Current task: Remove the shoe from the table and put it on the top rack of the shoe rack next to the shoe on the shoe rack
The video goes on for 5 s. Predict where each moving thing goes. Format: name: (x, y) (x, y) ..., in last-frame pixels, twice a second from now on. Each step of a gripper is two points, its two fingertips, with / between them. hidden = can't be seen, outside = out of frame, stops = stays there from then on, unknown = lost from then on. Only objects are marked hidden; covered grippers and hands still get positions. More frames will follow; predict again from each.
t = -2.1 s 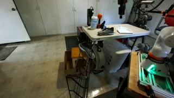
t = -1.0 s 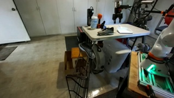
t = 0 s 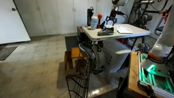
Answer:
gray sneaker with black laces: (106, 32) (106, 32) (106, 32) (106, 32) (106, 32) (106, 32) (106, 30) (107, 33) (108, 34) (104, 37) (100, 39)
gripper: (113, 26)/(107, 25) (112, 27)/(106, 25) (115, 28)/(110, 27) (114, 30)/(109, 29) (112, 31)/(110, 30) (110, 29)/(110, 29) (108, 26)/(107, 26) (106, 28)/(106, 29) (106, 30)/(106, 30) (104, 30)/(104, 30) (97, 35)/(97, 35)

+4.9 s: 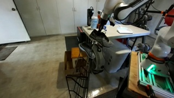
gray sneaker with black laces: (101, 39) (99, 41) (94, 45) (89, 48) (86, 51) (84, 52) stops
gripper: (98, 33)/(98, 33) (96, 36)/(96, 37) (92, 38)/(92, 38) (85, 45)/(85, 46) (83, 45)/(83, 45) (82, 46)/(82, 47) (82, 47)/(82, 47) (82, 47)/(82, 47) (83, 47)/(83, 48) stops

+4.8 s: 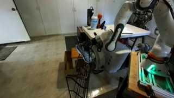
gripper: (84, 47)/(84, 48) (84, 46)/(84, 47) (83, 47)/(83, 47) (82, 47)/(82, 47) (82, 47)/(82, 48) (82, 42)/(82, 46) (83, 42)/(82, 46) (84, 43)/(83, 46) (86, 42)/(84, 45) (89, 42)/(87, 45) (93, 44)/(91, 46)

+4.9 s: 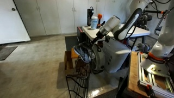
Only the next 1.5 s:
gripper: (93, 43)/(90, 46) (95, 44)/(92, 47) (97, 38)/(94, 41) (98, 36)/(94, 39)

